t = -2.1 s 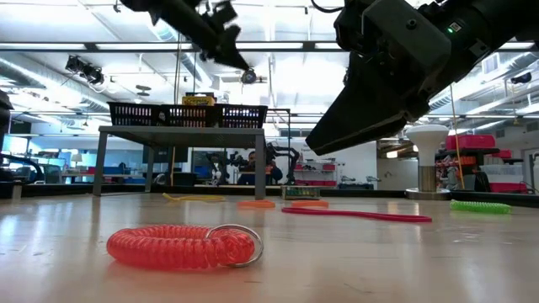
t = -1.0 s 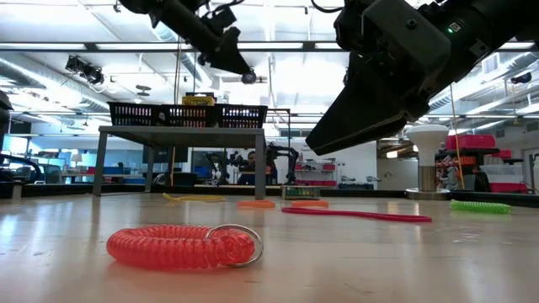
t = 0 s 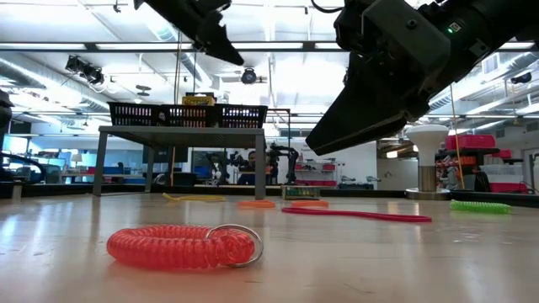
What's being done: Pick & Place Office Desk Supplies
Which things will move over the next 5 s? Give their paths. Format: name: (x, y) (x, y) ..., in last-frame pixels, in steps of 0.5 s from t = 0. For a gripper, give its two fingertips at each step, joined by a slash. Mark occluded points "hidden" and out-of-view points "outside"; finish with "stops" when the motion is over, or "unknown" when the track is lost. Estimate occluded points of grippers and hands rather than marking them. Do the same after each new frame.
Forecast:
red coiled wristband keychain: (184, 247) (184, 247) (184, 247) (184, 247) (184, 247) (184, 247) (184, 247) (184, 247) (184, 247) (185, 243) (222, 222)
robot's left gripper: (242, 63)/(243, 63) (235, 80)/(235, 80) (210, 66)/(210, 65) (172, 82)/(171, 81) (169, 108)/(167, 107) (191, 162)/(190, 162) (219, 168)/(218, 168) (189, 212)/(182, 213) (203, 222)/(182, 228) (202, 224)/(180, 231) (205, 223)/(192, 229)
robot's right gripper: (311, 144)/(317, 150) (311, 144)/(317, 150) (311, 144)/(317, 150) (311, 144)/(317, 150) (308, 143)/(315, 149) (288, 131)/(299, 142) (330, 86)/(330, 87) (366, 117)/(364, 119) (264, 184)/(268, 193) (257, 213)/(259, 221) (268, 241)/(268, 241)

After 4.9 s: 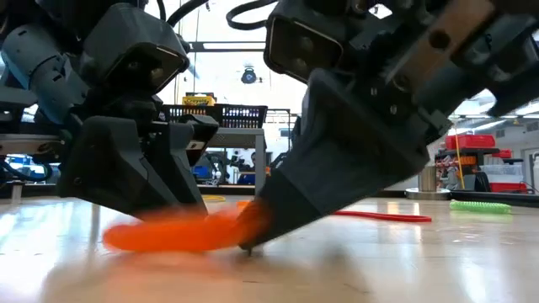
red coiled wristband keychain: (186, 229) (366, 193) (447, 224) (451, 234) (451, 234) (446, 220) (389, 152) (309, 127) (228, 101) (230, 94) (215, 95)
robot's left gripper: (209, 224)/(195, 230) (169, 174)/(160, 175) (169, 175)/(162, 175) (169, 175)/(161, 174) (169, 176)/(161, 176) (195, 188)/(190, 187) (173, 125)/(172, 125) (199, 95)/(184, 89) (237, 102)/(216, 93) (225, 87)/(223, 86) (215, 91)/(215, 90)
robot's right gripper: (249, 238)/(249, 239) (334, 161)/(334, 161) (425, 203)/(426, 203) (487, 155)/(452, 156) (517, 219)/(457, 205) (480, 244)/(457, 236) (388, 134)/(386, 134) (262, 116)/(261, 116) (236, 79)/(236, 79) (233, 70)/(232, 71) (291, 57)/(284, 63)

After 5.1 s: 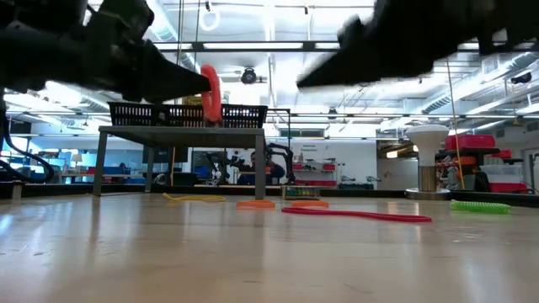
red coiled wristband keychain: (211, 96) (187, 52) (161, 71) (150, 93) (147, 112) hidden hidden hidden hidden hidden hidden
robot's left gripper: (213, 86)/(213, 85) (186, 47)/(187, 47) (157, 58)/(157, 58) (149, 91)/(150, 91) (148, 108)/(151, 109) (134, 97)/(138, 99) (164, 56)/(164, 56) (181, 77)/(181, 77) (199, 139)/(198, 138) (220, 181)/(219, 181) (224, 183)/(224, 184)
robot's right gripper: (305, 82)/(298, 85) (312, 109)/(311, 109) (311, 107)/(311, 108) (312, 108)/(311, 108) (312, 108)/(312, 108) (312, 108)/(312, 108) (296, 104)/(296, 105) (300, 106)/(300, 106) (319, 144)/(321, 144) (319, 182)/(330, 183) (318, 188)/(327, 189)

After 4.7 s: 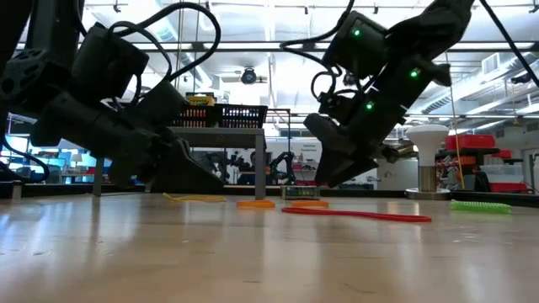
orange rubber band: (310, 204) (310, 204) (310, 204) (312, 185) (284, 103) (263, 97) (247, 114) (243, 117) stops
robot's left gripper: (222, 187)/(222, 187) (213, 174)/(213, 174) (190, 163)/(190, 163) (203, 169)/(203, 169) (201, 172)/(201, 172) (198, 169)/(198, 169) (202, 167)/(202, 167) (202, 167)/(202, 168) (202, 169)/(202, 169) (202, 169)/(202, 169) (222, 148)/(221, 148)
robot's right gripper: (317, 184)/(330, 186) (318, 191)/(326, 192) (316, 202)/(319, 202) (312, 172)/(312, 172) (291, 91)/(292, 92) (268, 74)/(269, 74) (252, 104)/(252, 104) (243, 100)/(253, 101) (252, 62)/(252, 63) (277, 90)/(278, 90) (295, 94)/(295, 94)

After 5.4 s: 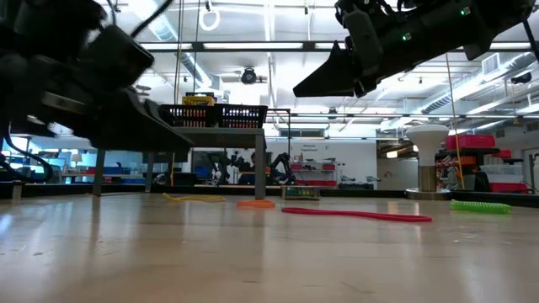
large red rubber band: hidden hidden hidden hidden hidden hidden hidden hidden hidden (74, 169) (193, 141)
robot's left gripper: (188, 147)/(188, 147) (70, 193)/(69, 193) outside outside outside outside outside outside outside (118, 158)/(118, 158) (203, 107)/(202, 107)

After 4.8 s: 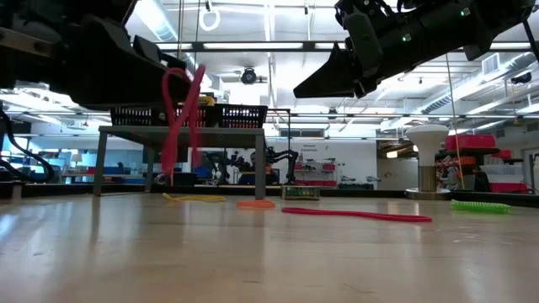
large red rubber band: (182, 121) (209, 171) (219, 158) (221, 160) (223, 161) (228, 146) (232, 114) (234, 55) (238, 68) (242, 100) (245, 119)
robot's left gripper: (191, 92)/(191, 92) (212, 141)/(212, 141) (221, 135)/(221, 135) (222, 135)/(222, 135) (222, 133)/(222, 133) (191, 114)/(184, 112) (149, 152)/(143, 152) (173, 153)/(173, 153) (181, 155)/(181, 155) stops
robot's right gripper: (295, 93)/(295, 94) (294, 90)/(294, 91) (292, 119)/(292, 120) (217, 139)/(239, 155) (211, 151)/(228, 160) (222, 151)/(222, 152) (229, 89)/(229, 89) (228, 48)/(228, 48) (240, 87)/(240, 87) (239, 112)/(241, 113) (234, 110)/(248, 113)

